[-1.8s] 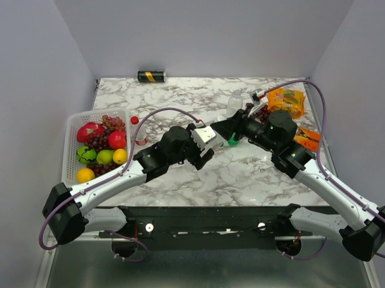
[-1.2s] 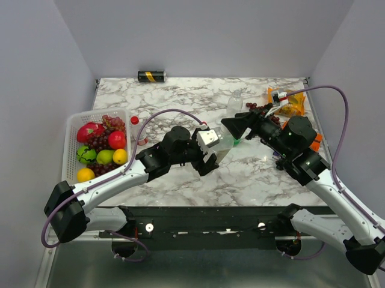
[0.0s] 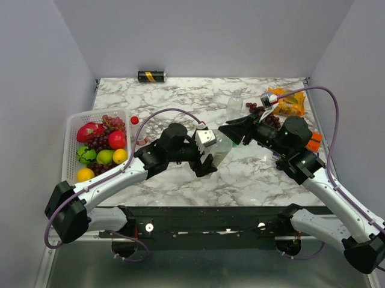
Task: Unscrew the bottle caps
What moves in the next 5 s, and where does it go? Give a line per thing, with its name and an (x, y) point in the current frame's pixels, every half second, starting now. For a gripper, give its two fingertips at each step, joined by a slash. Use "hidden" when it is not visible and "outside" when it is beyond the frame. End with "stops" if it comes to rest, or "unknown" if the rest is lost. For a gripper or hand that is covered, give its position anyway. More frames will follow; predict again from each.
clear square bottle with pale label: (218, 149) (214, 165) (215, 158) (216, 150) (217, 144) (217, 145) (217, 146) (215, 158) (213, 168) (214, 158) (214, 144)
white bottle cap: (225, 127) (226, 142) (226, 136) (227, 128) (227, 123) (226, 124) (226, 124) (226, 136) (228, 145) (228, 135) (225, 122)
robot's left gripper: (211, 152)/(218, 169) (216, 167)/(214, 185) (215, 155)/(218, 173) (206, 143)/(216, 159) (207, 147)/(217, 163) (206, 147)/(217, 163) (207, 147)/(217, 164) (213, 161)/(215, 179) (214, 174)/(211, 191) (217, 160)/(216, 179) (206, 142)/(215, 159)
robot's right gripper: (221, 126)/(225, 122) (221, 146)/(221, 136) (226, 141)/(233, 126) (234, 128)/(245, 120) (226, 125)/(235, 119) (223, 126)/(230, 121) (222, 124)/(227, 121) (224, 140)/(224, 132) (226, 153)/(224, 143) (233, 151)/(235, 133) (233, 131)/(239, 122)

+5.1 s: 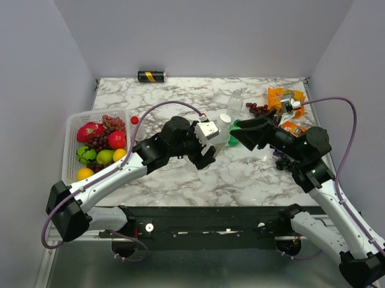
clear square bottle with pale label: (214, 141) (217, 143) (220, 145) (222, 147) (225, 150) (225, 158) (211, 142) (193, 116) (187, 112) stops
white bottle cap: (224, 119) (227, 122) (230, 124) (233, 125) (236, 125) (240, 125) (246, 129) (247, 133) hidden hidden hidden
robot's left gripper: (206, 143)/(216, 160) (207, 145)/(217, 162) (209, 148)/(218, 165) (210, 148)/(219, 165) (217, 146)/(224, 164) (225, 165)/(224, 184) (211, 146)/(217, 163) (179, 118)/(195, 130) (177, 121)/(193, 132) stops
robot's right gripper: (231, 130)/(237, 122) (227, 127)/(232, 121) (225, 125)/(229, 121) (227, 122)/(231, 118) (232, 121)/(237, 116) (232, 133)/(234, 124) (250, 127)/(255, 118) (220, 146)/(225, 140) (216, 163)/(222, 161) (219, 164)/(226, 162) (215, 161)/(223, 159)

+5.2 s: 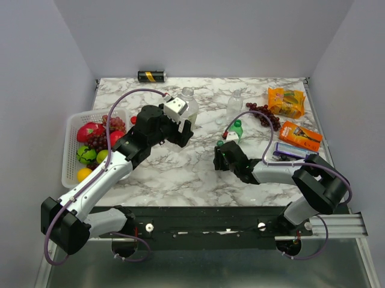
clear square bottle with pale label: (187, 112) (189, 114) (205, 132) (218, 148) (218, 152) (220, 154) (224, 159) (235, 156) (240, 151) stops
robot's left gripper: (178, 122)/(193, 133) (181, 123)/(196, 135) (201, 137)/(211, 154) (210, 149)/(216, 168) (210, 152)/(216, 170) (211, 152)/(218, 170) (214, 151)/(221, 170) (213, 148)/(220, 168) (193, 126)/(206, 143) (182, 121)/(199, 134) (156, 115)/(176, 122)
robot's right gripper: (215, 160)/(224, 159) (213, 156)/(223, 154) (229, 126)/(241, 122) (223, 133)/(232, 126) (221, 133)/(225, 130) (223, 134)/(228, 130) (225, 139)/(230, 136) (237, 135)/(245, 133) (241, 133)/(250, 130) (240, 132)/(248, 129) (236, 134)/(254, 128)

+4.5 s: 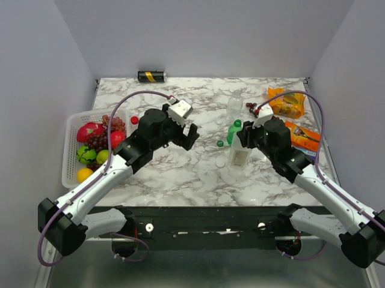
clear water bottle with red label: (140, 132) (140, 132) (140, 132) (141, 132) (163, 129) (187, 142) (204, 155) (204, 156) (211, 149) (217, 139) (212, 137)
red bottle cap: (135, 120) hidden hidden hidden hidden hidden hidden hidden hidden (218, 116) (218, 115)
robot's left gripper: (182, 121)/(199, 134) (156, 115)/(176, 122) (130, 117)/(149, 120) (135, 119)/(143, 120) (149, 116)/(157, 118) (189, 127)/(193, 130) (199, 135)/(202, 139) (198, 133)/(204, 140) (180, 115)/(192, 128) (203, 131)/(210, 149) (210, 138)/(216, 155)
robot's right gripper: (240, 132)/(248, 129) (236, 134)/(254, 128) (242, 133)/(260, 126) (241, 134)/(259, 127) (237, 133)/(251, 124) (200, 149)/(211, 138) (195, 149)/(205, 138) (196, 151)/(202, 145) (202, 148)/(209, 141) (216, 129)/(222, 123) (212, 132)/(216, 127)

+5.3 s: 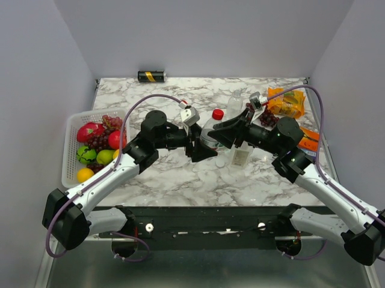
clear water bottle with red label: (209, 136) (210, 138) (214, 142) (213, 143) (213, 145) (213, 154) (214, 161) (213, 156) (212, 143) stops
red bottle cap: (218, 114) (218, 119) (221, 126) (221, 127) hidden hidden (224, 142) (224, 138) (221, 126) stops
robot's left gripper: (212, 138)/(218, 152) (213, 141)/(217, 151) (215, 149)/(220, 160) (213, 149)/(218, 161) (213, 149)/(218, 160) (215, 153)/(218, 165) (218, 173)/(214, 185) (218, 160)/(218, 173) (209, 143)/(215, 155) stops
robot's right gripper: (209, 132)/(212, 127) (209, 133)/(216, 124) (215, 119)/(226, 112) (216, 120)/(220, 117) (214, 123)/(219, 120) (213, 128)/(216, 124) (214, 154)/(213, 146) (218, 159)/(216, 138) (224, 134)/(233, 122) (217, 129)/(225, 121) (215, 129)/(220, 123)

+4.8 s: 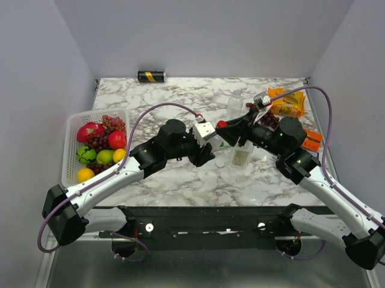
clear water bottle with red label: (212, 142) (212, 143) (212, 153) (211, 171) (211, 159) (211, 142) (211, 142) (212, 146) (215, 154) (217, 165) (220, 167)
red bottle cap: (221, 125) (222, 126) (221, 135) (222, 153) (221, 142) (218, 125) (219, 124) (221, 127) (224, 134) (228, 144) (234, 147)
robot's left gripper: (209, 145)/(216, 156) (209, 146)/(216, 158) (215, 157)/(217, 169) (217, 179)/(212, 191) (216, 160)/(216, 173) (209, 145)/(215, 156) (209, 145)/(214, 155) (210, 147)/(216, 158) (211, 148)/(216, 159) (221, 171)/(219, 182) (224, 177)/(219, 188)
robot's right gripper: (215, 129)/(220, 124) (216, 127)/(220, 123) (215, 138)/(217, 132) (217, 162)/(215, 154) (221, 152)/(223, 139) (221, 132)/(226, 125) (217, 128)/(222, 122) (215, 126)/(220, 121) (214, 125)/(217, 121) (224, 148)/(223, 141) (230, 155)/(228, 146)

